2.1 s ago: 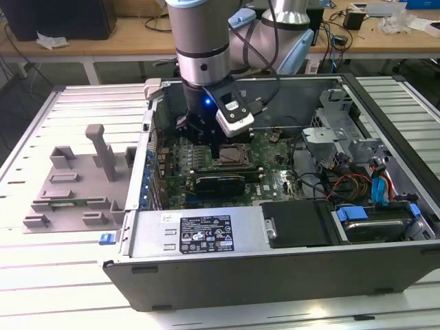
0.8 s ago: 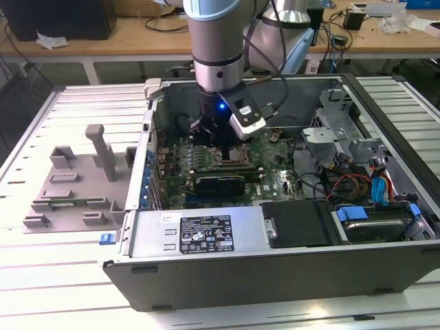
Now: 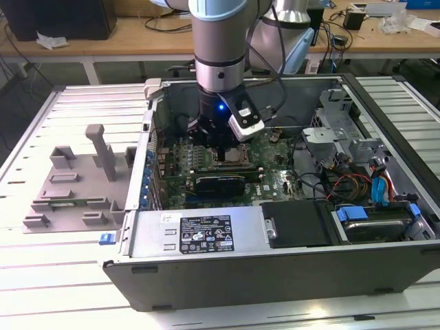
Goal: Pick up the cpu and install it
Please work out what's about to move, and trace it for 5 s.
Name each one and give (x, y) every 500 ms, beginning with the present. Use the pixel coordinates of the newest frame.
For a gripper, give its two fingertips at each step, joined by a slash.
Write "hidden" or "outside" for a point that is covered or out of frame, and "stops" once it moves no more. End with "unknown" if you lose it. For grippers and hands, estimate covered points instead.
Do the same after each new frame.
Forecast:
gripper: (222, 159)/(221, 159) (221, 161)/(220, 161) (219, 163)/(218, 163) (219, 164)/(218, 164) (218, 165)/(218, 165) stops

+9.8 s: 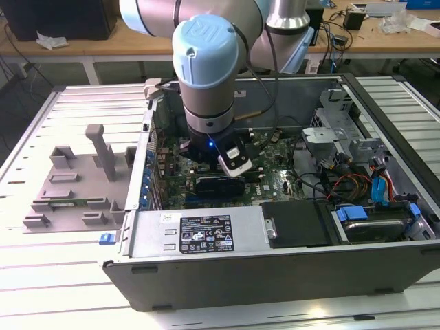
gripper: (214, 167)/(214, 167) (213, 165)/(213, 165) (211, 165)/(210, 165) (210, 163)/(210, 163) (210, 155)/(210, 155) (212, 155)/(212, 155) (213, 161)/(213, 161) (215, 160)/(215, 160) (230, 159)/(230, 159) (233, 152)/(233, 152) (232, 149)/(232, 149)

